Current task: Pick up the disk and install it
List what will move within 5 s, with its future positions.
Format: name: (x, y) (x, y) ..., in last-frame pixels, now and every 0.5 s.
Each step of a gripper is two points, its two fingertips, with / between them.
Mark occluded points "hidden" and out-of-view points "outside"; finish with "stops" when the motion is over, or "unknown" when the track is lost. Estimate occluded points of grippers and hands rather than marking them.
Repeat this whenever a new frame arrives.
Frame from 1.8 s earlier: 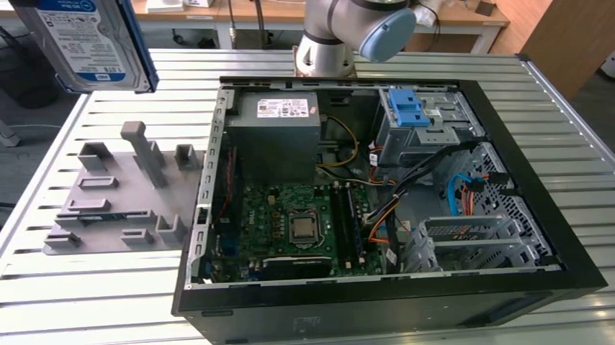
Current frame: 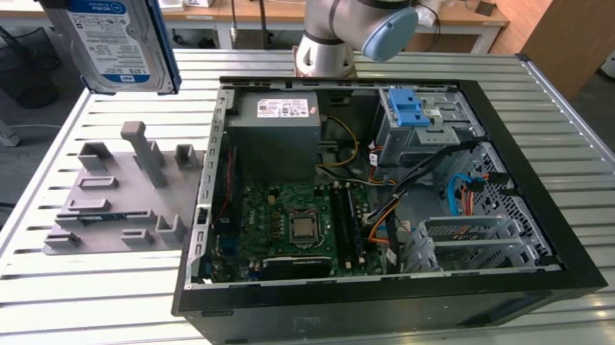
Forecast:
hard disk in blue caddy: (113, 41) (119, 41) (125, 41) (130, 41) (135, 42) (139, 43) (143, 44) (146, 45) (149, 47) (152, 49) (155, 51)
gripper: outside/(61, 8) outside/(67, 8) outside/(74, 9) outside/(80, 9) outside/(86, 9) outside/(92, 9) outside/(97, 10) (106, 1)/(97, 13) (109, 4)/(99, 16) (116, 4)/(107, 17) (117, 6)/(109, 19)

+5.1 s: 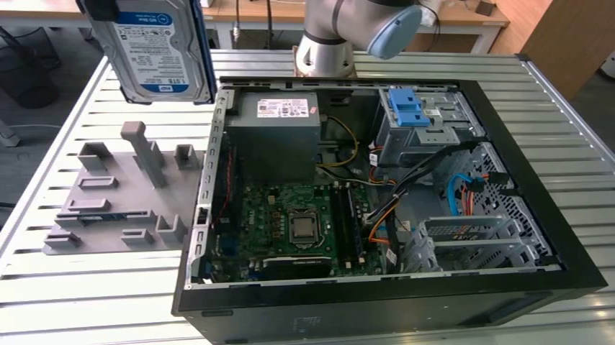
hard disk in blue caddy: (156, 52) (162, 54) (168, 56) (173, 59) (180, 60) (187, 60) (193, 60) (199, 60) (205, 60) (210, 60) (219, 60)
gripper: (117, 7)/(108, 20) (116, 13)/(107, 26) (121, 15)/(113, 28) (133, 15)/(125, 29) (142, 16)/(134, 30) (151, 17)/(144, 30) (160, 17)/(153, 31) (167, 17)/(160, 31) (172, 17)/(166, 31) (177, 17)/(172, 31) (185, 17)/(179, 31)

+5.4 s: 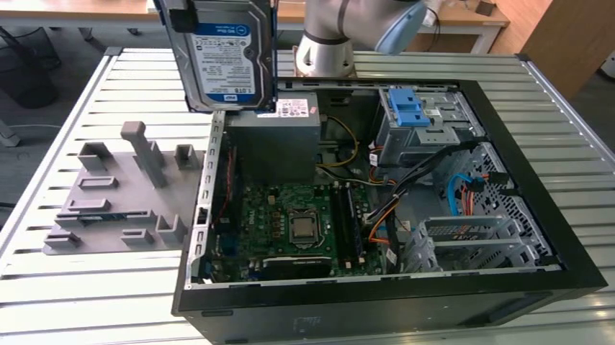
hard disk in blue caddy: (225, 60) (235, 62) (244, 64) (250, 68) (256, 71) (262, 74) (271, 76) (284, 76) (297, 76) (310, 76) (320, 79)
gripper: (194, 18)/(189, 31) (206, 19)/(202, 33) (212, 23)/(208, 37) (214, 27)/(211, 41) (218, 32)/(214, 46) (227, 35)/(224, 49) (240, 36)/(238, 51) (253, 37)/(251, 52) (267, 38)/(266, 53) (281, 38)/(280, 53) (289, 40)/(289, 55)

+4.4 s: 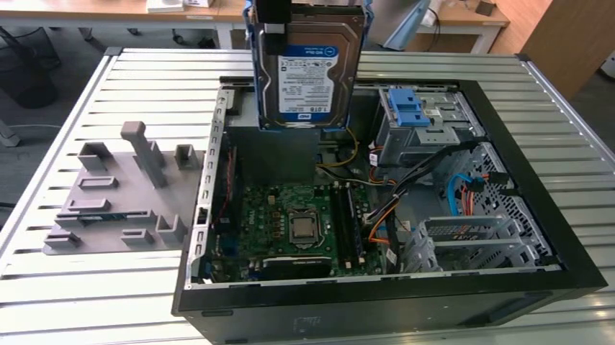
hard disk in blue caddy: (307, 76) (318, 78) (328, 81) (338, 84) (346, 86) (348, 86) (350, 86) (351, 86) (352, 93) (355, 103) (358, 110)
gripper: (278, 38)/(278, 53) (288, 40)/(288, 55) (291, 44)/(291, 59) (299, 48)/(299, 64) (317, 49)/(319, 64) (320, 49)/(322, 64) (320, 49)/(322, 64) (320, 49)/(322, 64) (321, 54)/(323, 70) (323, 64)/(325, 82) (324, 72)/(327, 90)

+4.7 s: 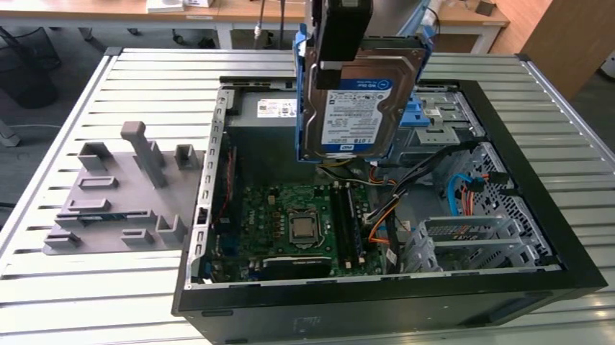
hard disk in blue caddy: (356, 107) (359, 111) (363, 115) (367, 118) (370, 127) (377, 138) (387, 145) (394, 147) (398, 148) stops
gripper: (324, 68)/(326, 86) (325, 73)/(327, 91) (329, 74)/(331, 93) (333, 77)/(336, 95) (336, 88)/(339, 108) (338, 100)/(342, 121) (350, 104)/(354, 126) (361, 107)/(366, 128) stops

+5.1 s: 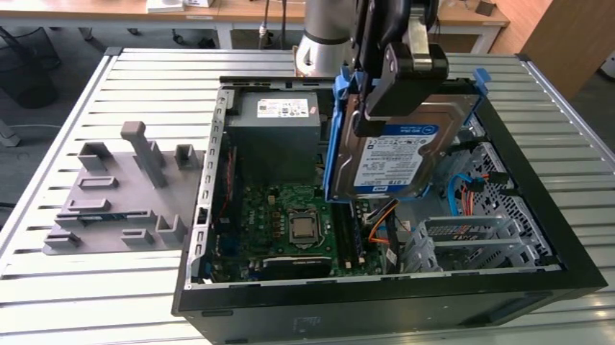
hard disk in blue caddy: (398, 150) (406, 155) (415, 160) (423, 164) (430, 168) (435, 172) (439, 175) (444, 180) (448, 185) (457, 185) (467, 185)
gripper: (361, 109)/(366, 131) (364, 114)/(370, 136) (377, 117)/(383, 140) (381, 126)/(387, 149) (395, 130)/(402, 153) (397, 136)/(405, 159) (405, 138)/(413, 161) (411, 142)/(419, 165) (413, 147)/(421, 171) (422, 148)/(430, 172) (433, 148)/(442, 172)

